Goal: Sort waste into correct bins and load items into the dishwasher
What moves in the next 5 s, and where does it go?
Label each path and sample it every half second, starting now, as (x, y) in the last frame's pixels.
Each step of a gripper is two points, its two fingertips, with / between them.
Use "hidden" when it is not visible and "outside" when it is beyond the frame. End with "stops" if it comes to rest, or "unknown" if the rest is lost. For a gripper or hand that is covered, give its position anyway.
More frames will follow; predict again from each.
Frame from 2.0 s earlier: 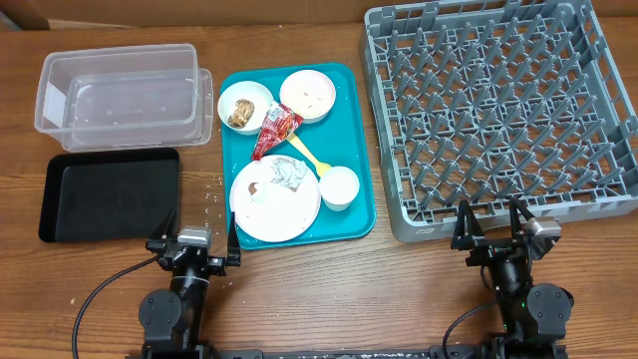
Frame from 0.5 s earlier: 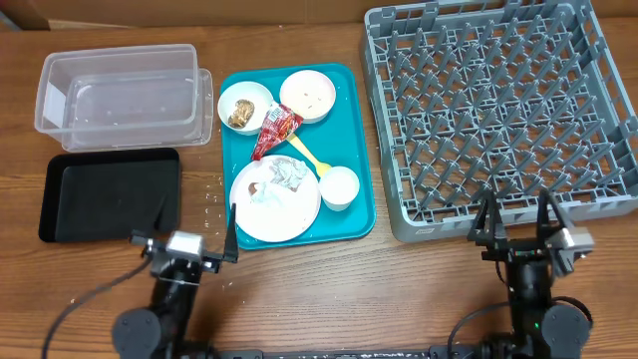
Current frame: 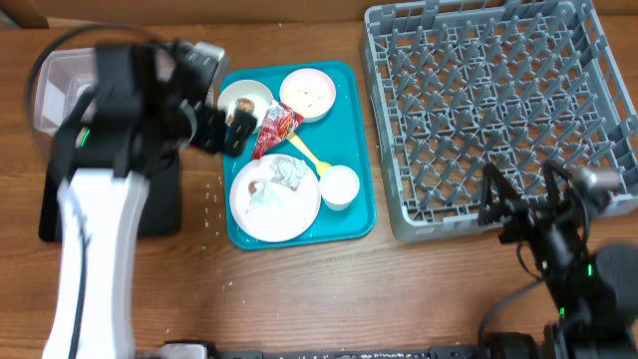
red snack wrapper: (276, 129) (276, 129) (270, 127) (264, 138) (218, 92) (149, 98) (150, 113) (151, 124) stops
white napkin: (274, 202) (274, 202) (274, 202) (274, 202) (274, 202) (274, 202) (274, 202) (276, 200) (277, 182) (278, 164) (162, 117)
robot's left gripper: (201, 106)/(253, 125) (251, 139)/(282, 142) (243, 132)/(273, 136) (263, 151)/(263, 151) (219, 69)/(219, 69) (125, 86)/(167, 69) (180, 86)/(228, 80) (259, 171)/(298, 177) (282, 197)/(289, 197) (275, 145)/(275, 145) (124, 74)/(157, 59)
robot's right gripper: (487, 166)/(545, 162) (454, 150)/(502, 150) (450, 150)/(496, 152) (450, 150)/(496, 152) (450, 150)/(496, 152) (450, 151)/(496, 152) (449, 152)/(495, 154) stops

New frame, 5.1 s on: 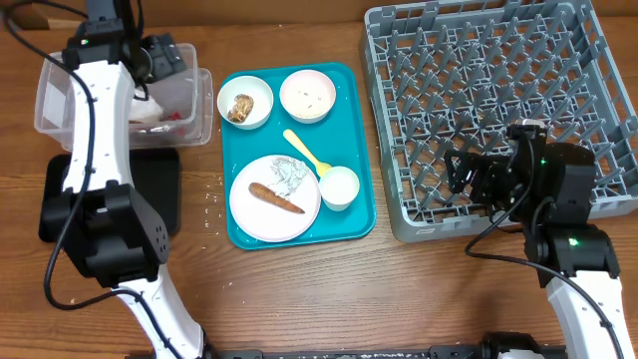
white napkin: (139, 108) (129, 100) stops
crumpled white paper: (288, 177) (288, 177) (286, 179) (227, 145) (167, 110) (158, 103) stops
carrot: (275, 198) (275, 198) (275, 198) (275, 198) (275, 198) (275, 198) (275, 198) (274, 202) (272, 207) (270, 213) (264, 211)
robot's left gripper: (130, 80)/(175, 61) (261, 135)/(298, 140) (277, 167)/(290, 170) (267, 118)/(268, 118) (128, 69)/(141, 66) (114, 56)/(165, 43) (214, 113)/(267, 104) (269, 184)/(295, 171) (276, 197)/(289, 187) (263, 218)/(296, 191) (254, 208)/(296, 191)

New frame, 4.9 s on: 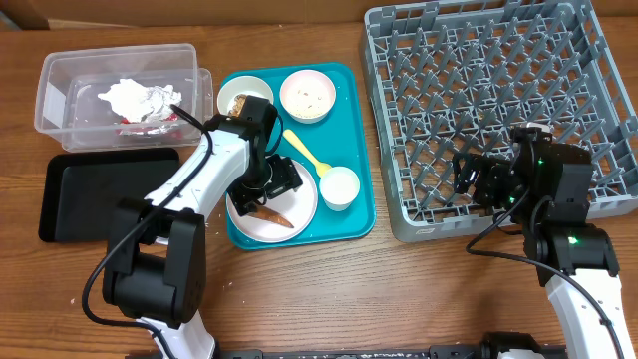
carrot: (265, 214) (259, 196) (259, 196) (213, 204) (167, 212) (122, 220) stops
pale pink plate: (272, 199) (270, 181) (271, 181) (273, 182) stops
robot's left gripper: (257, 210)/(293, 190) (240, 190)/(285, 184) (246, 201)/(270, 192) (248, 177)/(256, 175) (92, 202)/(98, 196) (100, 207)/(119, 180) (252, 72)/(284, 87) (264, 96)/(282, 109) (262, 107)/(268, 110) (263, 108)/(277, 115) (268, 125)/(268, 125)

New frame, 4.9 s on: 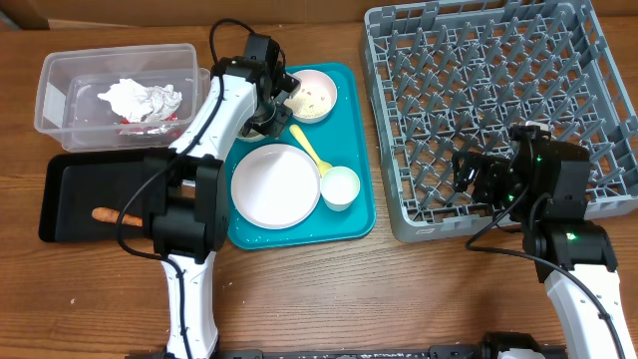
carrot: (123, 217) (123, 217) (123, 217) (127, 218) (127, 218) (125, 228) stops
white bowl: (250, 116) (219, 72) (155, 172) (124, 171) (92, 166) (189, 124) (273, 171) stops
brown food scrap: hidden hidden (152, 182) hidden (99, 197) (103, 190) (103, 190) (103, 190) (103, 190) (103, 190) hidden
pink bowl: (309, 96) (309, 96) (309, 96) (309, 96) (309, 96) (309, 96) (309, 96) (309, 96) hidden hidden (220, 137)
robot's left gripper: (272, 127)/(272, 127) (248, 78)/(249, 78) (185, 165)/(185, 165) (121, 163)/(121, 163) (84, 159)/(83, 159) (224, 102)/(224, 102) (292, 181)/(299, 185) (292, 62)/(323, 85) (316, 116)/(324, 126) (314, 109)/(314, 110) (214, 123)/(215, 123)

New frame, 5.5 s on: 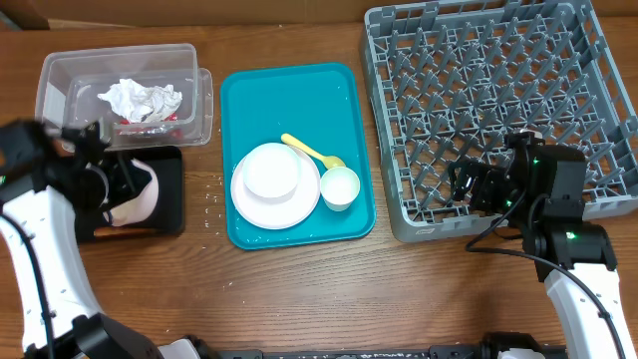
pink bowl: (130, 192) (155, 180) (203, 147) (252, 115) (291, 90) (293, 99) (295, 104) (302, 92) (338, 33) hidden hidden
white rice: (126, 207) (141, 207) (145, 205) (149, 204) stops
robot's left gripper: (151, 174)/(151, 174) (140, 170)/(140, 170) (134, 163)/(134, 163) (175, 99)/(175, 98) (311, 116)/(311, 116) (288, 111)/(321, 134) (221, 73)/(272, 80) (157, 82)/(206, 67) stops
robot's right gripper: (451, 168)/(497, 175) (451, 168)/(497, 175) (450, 168)/(496, 175) (450, 165)/(496, 171) (449, 168)/(495, 175) (435, 152)/(476, 152) (340, 71)/(387, 66) (316, 105)/(335, 107) (329, 109)/(329, 109) outside (453, 30)/(453, 30)

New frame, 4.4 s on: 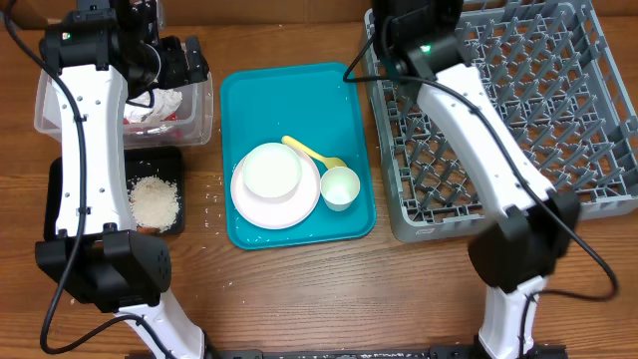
white bowl: (272, 171) (272, 171) (272, 171) (272, 171) (272, 171) (272, 171) (269, 172) (286, 136) (348, 98) (454, 93) (460, 93)
pink bowl: hidden hidden (431, 25) (410, 42) (400, 61) (397, 65) (395, 67) hidden hidden (395, 67) (395, 67)
robot's right gripper: outside (453, 24)/(453, 24) (449, 35)/(449, 35) (428, 50)/(435, 48) (379, 69)/(404, 56) (296, 130)/(324, 118) (291, 175)/(306, 170) (301, 160)/(301, 160) (461, 77)/(461, 77) (492, 98)/(492, 98) (450, 99)/(450, 99)

